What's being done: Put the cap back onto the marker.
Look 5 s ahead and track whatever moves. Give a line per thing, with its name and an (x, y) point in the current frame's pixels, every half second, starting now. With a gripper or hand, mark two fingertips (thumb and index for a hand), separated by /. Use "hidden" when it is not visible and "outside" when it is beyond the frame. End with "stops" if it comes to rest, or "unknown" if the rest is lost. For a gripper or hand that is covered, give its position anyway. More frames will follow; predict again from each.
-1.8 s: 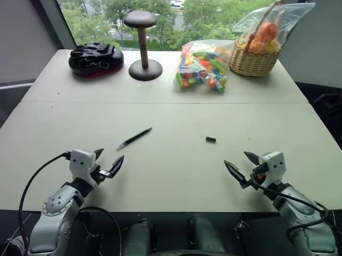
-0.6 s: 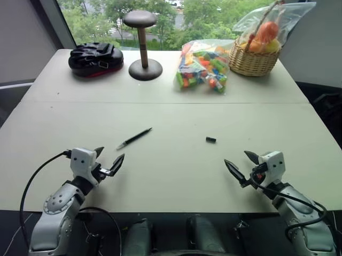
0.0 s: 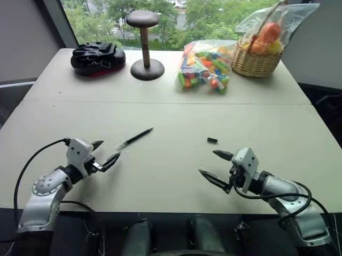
black marker pen: (135, 138) (135, 138) (141, 134) (141, 134) (141, 134) (140, 134) (143, 134) (145, 148) (143, 151) (143, 151) (151, 145)
left gripper: (104, 141)/(120, 154) (135, 130)/(144, 145) (141, 126)/(148, 142) (146, 125)/(153, 140) (147, 124)/(154, 139) (145, 126)/(150, 136) (149, 131)/(151, 134) (150, 145)/(151, 149) (148, 149)/(149, 152) (148, 148)/(149, 152) (156, 142)/(157, 146)
right gripper: (212, 151)/(199, 170) (222, 155)/(207, 171) (226, 157)/(209, 171) (223, 156)/(206, 170) (223, 156)/(206, 170) (226, 152)/(208, 165) (231, 135)/(215, 148) (217, 135)/(207, 151) (208, 137)/(204, 146) (205, 138)/(204, 142) (205, 138)/(205, 141)

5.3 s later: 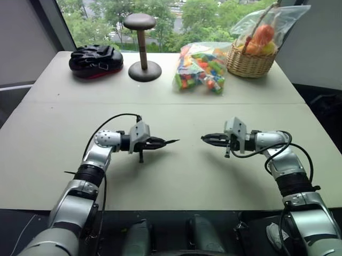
black marker pen: (159, 143) (168, 143) (175, 144) (176, 144) (177, 144) (177, 141) (177, 137) (174, 141) (171, 142) (172, 138) (173, 137)
small black marker cap: (206, 138) (203, 139) (201, 141) (200, 141) (196, 145) (195, 142) (195, 139) (193, 142) (190, 143) (191, 140) (191, 139)
left gripper: (166, 141)/(166, 145) (174, 141)/(175, 144) (181, 141)/(181, 145) (182, 142)/(182, 145) (182, 143)/(182, 146) (181, 140)/(181, 143) (181, 136)/(181, 139) (179, 140)/(178, 144) (176, 140)/(176, 144) (177, 137)/(177, 140) (178, 136)/(177, 139)
right gripper: (203, 137)/(203, 140) (199, 138)/(200, 141) (196, 140)/(197, 143) (196, 140)/(196, 144) (193, 143)/(193, 147) (192, 140)/(192, 144) (192, 136)/(191, 141) (189, 140)/(189, 144) (187, 140)/(187, 145) (188, 138)/(187, 142) (188, 137)/(188, 141)
human hand: outside outside outside outside outside outside outside outside outside (325, 103)/(328, 107) (313, 97)/(316, 101)

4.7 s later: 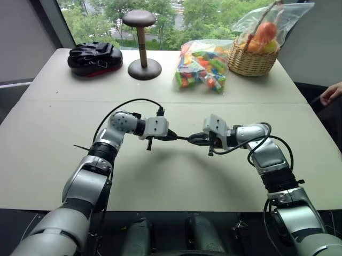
black marker pen: (173, 137) (173, 137) (171, 135) (171, 129) (170, 132) (170, 133) (170, 132) (169, 137) (153, 133) (140, 127) (139, 127)
small black marker cap: (191, 139) (191, 140) (190, 137) (190, 130) (189, 135) (188, 135) (187, 133) (187, 138) (166, 126) (147, 115) (144, 115)
left gripper: (178, 136)/(177, 139) (178, 136)/(177, 139) (177, 134)/(176, 137) (176, 127)/(176, 132) (175, 131)/(175, 135) (175, 132)/(175, 136) (175, 130)/(174, 134) (174, 136)/(173, 139) (156, 129)/(158, 132) (139, 122)/(148, 125) (129, 119)/(152, 122)
right gripper: (188, 137)/(188, 141) (189, 138)/(188, 141) (187, 134)/(187, 139) (188, 128)/(187, 133) (187, 132)/(186, 137) (185, 132)/(185, 137) (184, 130)/(184, 135) (196, 126)/(193, 143) (213, 118)/(201, 135) (220, 115)/(201, 127) (220, 116)/(201, 127)
human hand: (322, 101)/(325, 105) (306, 93)/(309, 98) (304, 90)/(308, 94) (304, 89)/(308, 93) (304, 89)/(308, 92) (305, 90)/(309, 94) (305, 90)/(308, 95) (301, 89)/(305, 93) stops

